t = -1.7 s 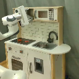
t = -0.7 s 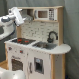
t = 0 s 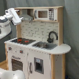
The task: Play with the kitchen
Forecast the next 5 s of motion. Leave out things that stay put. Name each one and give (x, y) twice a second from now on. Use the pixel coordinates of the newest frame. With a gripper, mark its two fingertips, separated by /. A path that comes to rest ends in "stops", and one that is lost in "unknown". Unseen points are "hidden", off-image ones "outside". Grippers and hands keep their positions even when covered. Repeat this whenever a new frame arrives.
gripper: (20, 11)/(23, 17) (18, 12)/(21, 16) (17, 12)/(21, 16) (19, 13)/(23, 16) (22, 14)/(25, 16) (25, 17)/(28, 18) (27, 19)/(31, 19) (30, 20)/(34, 19) (33, 20)/(38, 19) (33, 19)/(38, 18) (34, 18)/(39, 18)

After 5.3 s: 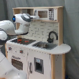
gripper: (33, 17)/(39, 18) (29, 17)/(34, 18) (27, 18)/(32, 19) (27, 18)/(31, 20) (26, 20)/(30, 23) (26, 22)/(29, 26) (27, 25)/(29, 30) (29, 27)/(30, 33) (31, 29)/(32, 35) (33, 32)/(33, 39) (34, 36)/(33, 43)

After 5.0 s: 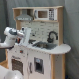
gripper: (34, 36)/(33, 43) (37, 38)/(34, 45) (39, 39)/(35, 45) (40, 39)/(35, 45) (41, 40)/(35, 45) (43, 42)/(37, 45) (43, 42)/(37, 46) (42, 40)/(35, 43) (40, 35)/(34, 39) (37, 33)/(31, 37) (32, 32)/(27, 37)

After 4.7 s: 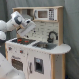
gripper: (35, 33)/(29, 37) (31, 32)/(25, 37) (27, 30)/(22, 36) (22, 29)/(18, 36) (17, 30)/(15, 38) (14, 32)/(13, 40) (10, 34)/(10, 41) (8, 36)/(9, 42) (6, 37)/(8, 43) (5, 39)/(8, 44) (6, 40)/(9, 45)

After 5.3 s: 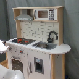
gripper: (6, 42)/(9, 45) (5, 43)/(9, 46) (4, 45)/(8, 47) (6, 47)/(10, 49) (7, 49)/(11, 50) (7, 49)/(12, 50) (7, 48)/(13, 49) (7, 51)/(12, 52) (7, 51)/(12, 52) (9, 52)/(14, 53) (12, 52)/(17, 53)

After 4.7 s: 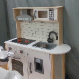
gripper: (9, 52)/(14, 53) (15, 52)/(20, 53) (19, 52)/(23, 54) (19, 50)/(23, 54) (18, 49)/(22, 53) (15, 49)/(19, 54) (15, 49)/(18, 55) (14, 50)/(18, 56) (14, 51)/(17, 57) (14, 51)/(17, 58) (14, 52)/(17, 58)

